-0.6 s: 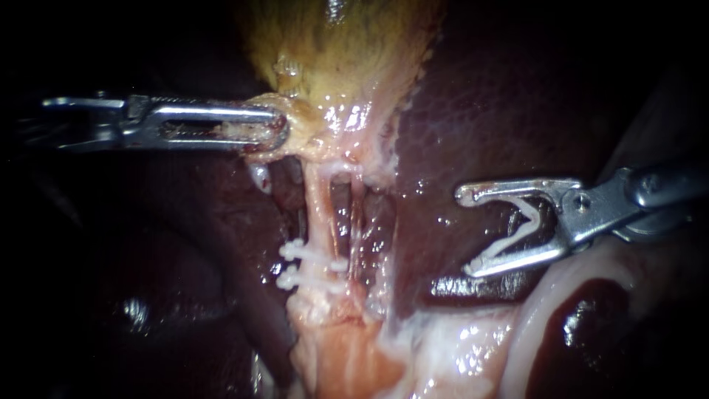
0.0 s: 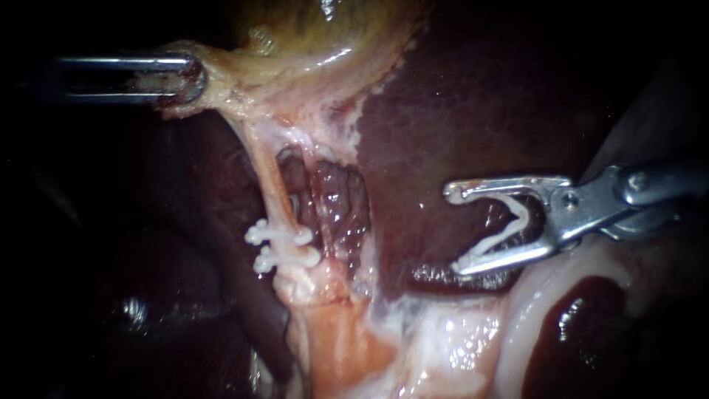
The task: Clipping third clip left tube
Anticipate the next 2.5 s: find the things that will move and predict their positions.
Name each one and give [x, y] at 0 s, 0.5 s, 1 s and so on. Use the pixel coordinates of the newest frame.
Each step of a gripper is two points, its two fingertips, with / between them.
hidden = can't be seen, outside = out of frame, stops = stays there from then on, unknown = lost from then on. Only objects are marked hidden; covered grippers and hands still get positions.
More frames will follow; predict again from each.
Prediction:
white surgical clip: [497, 226] [390, 236] [331, 218] [304, 200] [268, 185] [264, 175]
right gripper: [446, 192]/[453, 268] [343, 208]/[340, 275] [291, 194]/[282, 252] [263, 178]/[256, 233] [226, 165]/[217, 221] [220, 153]/[208, 207]

